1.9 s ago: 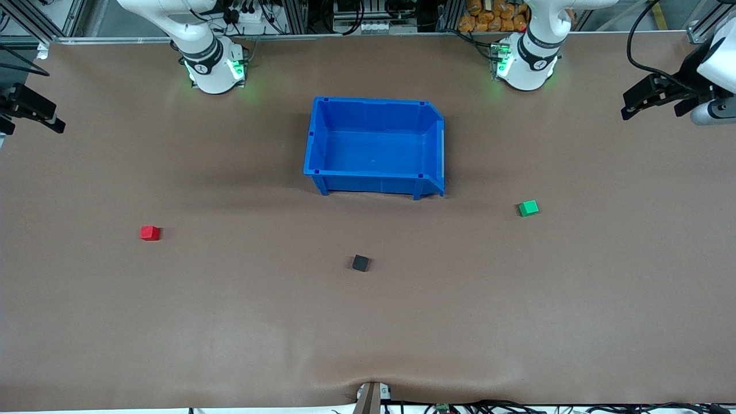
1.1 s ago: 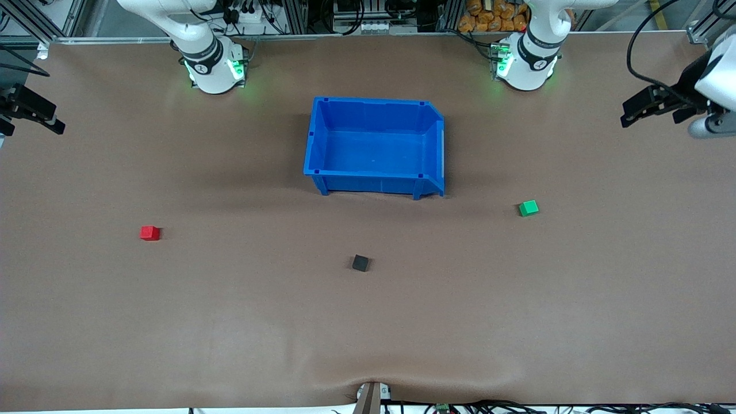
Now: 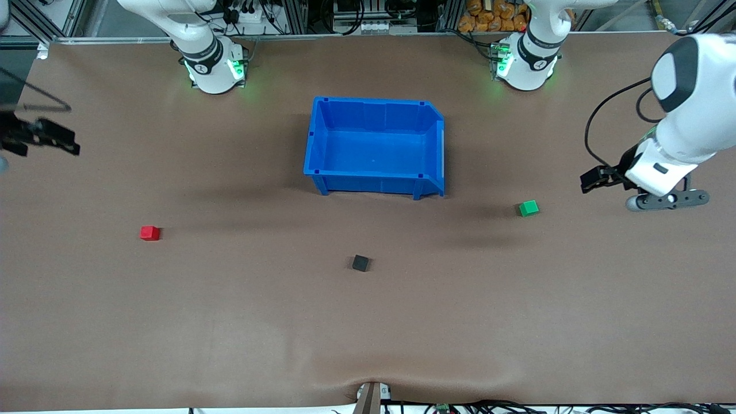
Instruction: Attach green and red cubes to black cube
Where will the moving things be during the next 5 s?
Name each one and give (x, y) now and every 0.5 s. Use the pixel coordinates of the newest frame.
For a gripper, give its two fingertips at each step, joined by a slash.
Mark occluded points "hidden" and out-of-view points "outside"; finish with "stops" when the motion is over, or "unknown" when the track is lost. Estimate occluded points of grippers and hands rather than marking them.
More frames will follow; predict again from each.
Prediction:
red cube: (149, 233) (149, 233) (149, 233) (149, 233) (149, 233) (149, 233) (158, 233) (203, 236) (262, 251) (306, 256) (340, 256)
green cube: (528, 208) (528, 208) (528, 208) (528, 208) (528, 208) (526, 208) (523, 210) (508, 224) (476, 250) (457, 260) (445, 257)
robot's left gripper: (587, 192)/(626, 188) (570, 202)/(605, 196) (552, 214)/(583, 207) (530, 219)/(558, 210) (524, 219)/(549, 211) (523, 217)/(542, 211) (522, 216)/(533, 212) (512, 234)/(520, 225) (474, 261)/(480, 250) (458, 271)/(463, 259) (447, 267)/(451, 255)
robot's right gripper: (29, 153)/(77, 152) (21, 180)/(64, 179) (73, 221)/(106, 221) (101, 236)/(132, 235) (123, 238)/(152, 237) (139, 235)/(159, 234) (146, 236)/(158, 238) (200, 230)/(208, 240) (261, 247)/(263, 260) (310, 251)/(310, 264) (343, 249)/(342, 261)

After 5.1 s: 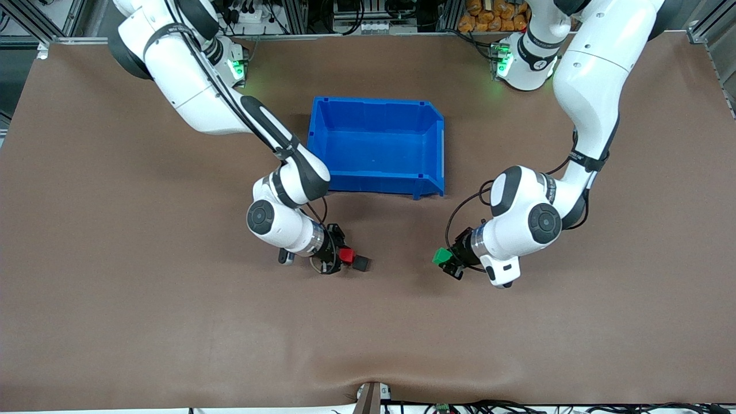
green cube: (443, 256) (434, 253) (420, 249) (411, 256) (398, 259) (390, 258) (384, 257) (380, 257) (376, 256) (378, 253) (380, 249)
black cube: (360, 263) (367, 260) (367, 260) (366, 259) (366, 259) (366, 259) (365, 258) (364, 257) (364, 256) (365, 253) (367, 249)
robot's left gripper: (444, 266)/(449, 254) (435, 262)/(439, 249) (423, 255)/(426, 242) (412, 264)/(413, 251) (401, 266)/(400, 253) (394, 264)/(394, 252) (388, 264)/(388, 251) (383, 264)/(383, 251) (379, 262)/(379, 250) (384, 251)/(383, 239) (385, 259)/(384, 233)
robot's right gripper: (347, 250)/(345, 262) (354, 251)/(352, 267) (338, 255)/(338, 285) (266, 241)/(277, 273) (173, 218)/(199, 245) (82, 171)/(120, 189) (10, 141)/(58, 142) (12, 140)/(60, 139) outside/(38, 124) outside/(42, 126) outside/(44, 124)

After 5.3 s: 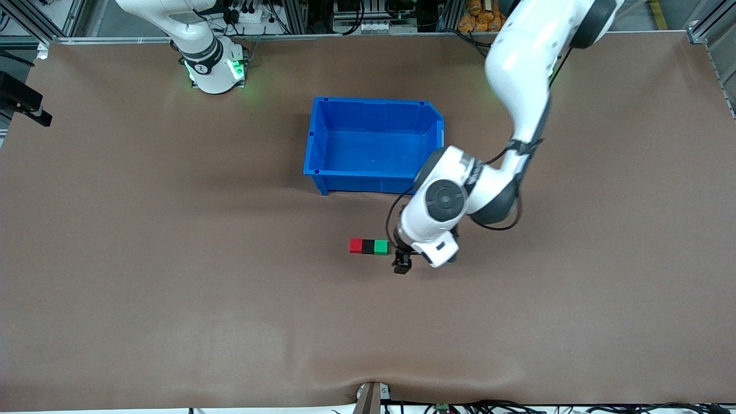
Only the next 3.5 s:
robot's left gripper: (397, 262)/(399, 229) (466, 251)/(479, 216) (539, 212)/(563, 183) (617, 175)/(656, 161) (638, 145)/(685, 139) (636, 119)/(685, 114) (638, 119)/(688, 113) (642, 117)/(692, 110)

